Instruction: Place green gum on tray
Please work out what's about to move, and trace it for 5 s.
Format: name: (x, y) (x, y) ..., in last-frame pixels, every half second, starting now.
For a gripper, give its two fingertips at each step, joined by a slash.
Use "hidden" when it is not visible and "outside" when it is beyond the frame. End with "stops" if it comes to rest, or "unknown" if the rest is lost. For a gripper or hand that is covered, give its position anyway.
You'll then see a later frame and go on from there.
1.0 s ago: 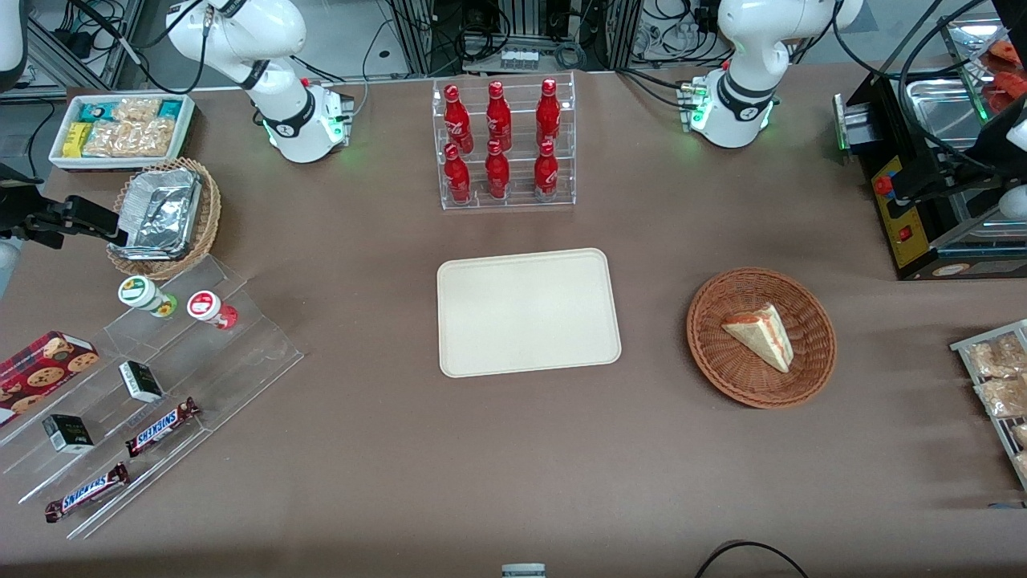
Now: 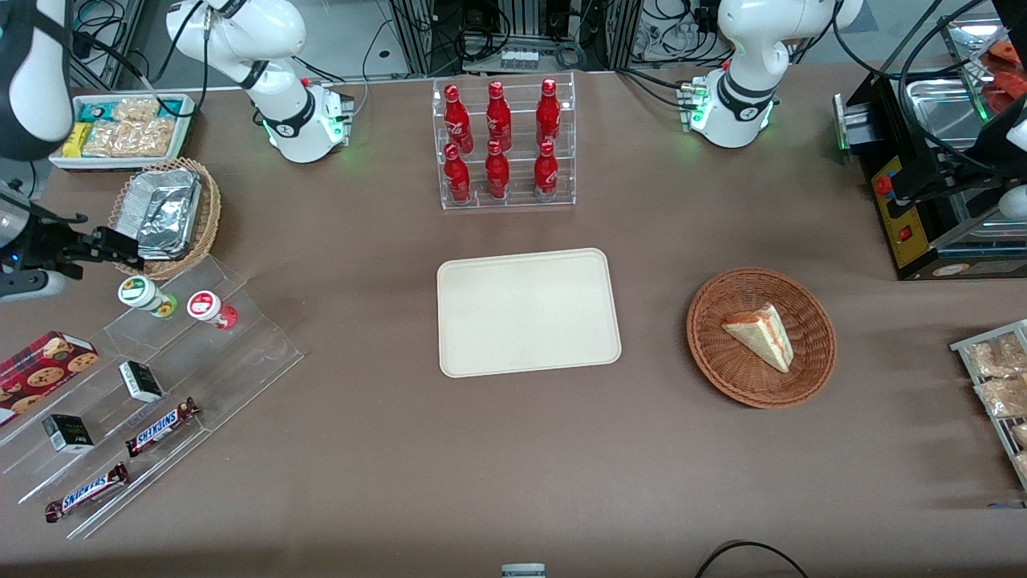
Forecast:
green gum bottle: (146, 297) (146, 297) (146, 297) (146, 297) (146, 297) (146, 297) (146, 297) (153, 297) (223, 286) (329, 281) hidden
gripper: (84, 275)/(140, 266) (98, 302)/(147, 282) (107, 307)/(155, 283) (116, 306)/(162, 282) (114, 306)/(160, 283) (115, 305)/(161, 281) (129, 302)/(158, 287) (122, 303)/(151, 286) (200, 289)/(232, 273) (330, 279)/(362, 270) (464, 297)/(493, 294)

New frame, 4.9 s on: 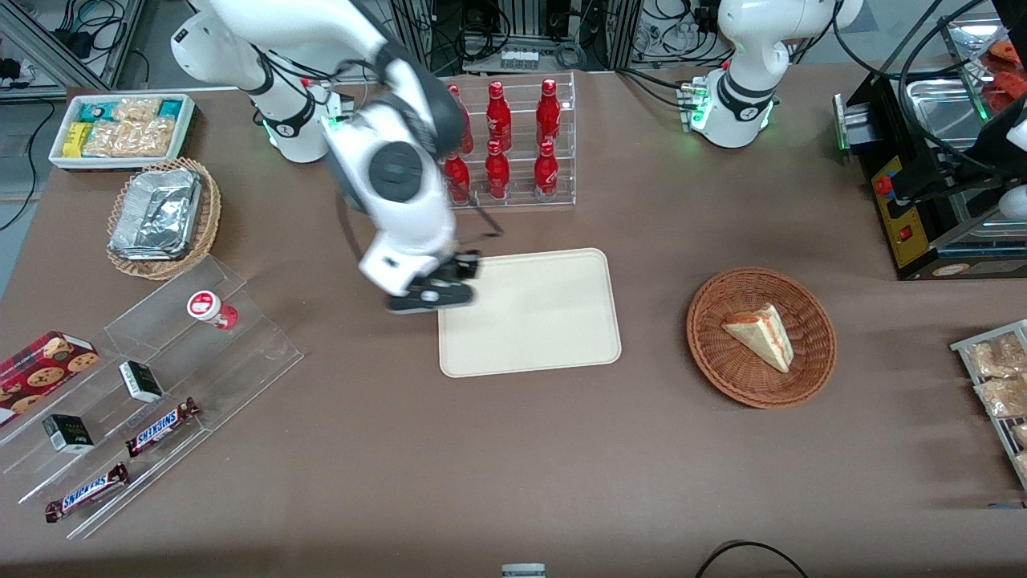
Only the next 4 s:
gripper: (432, 288)/(463, 285) (502, 308)/(529, 306) (508, 308)/(534, 306) (506, 307)/(541, 305) (471, 304)/(518, 305) (341, 262)/(395, 265) (184, 242)/(239, 243) (106, 240)/(163, 242) (89, 241)/(146, 244)

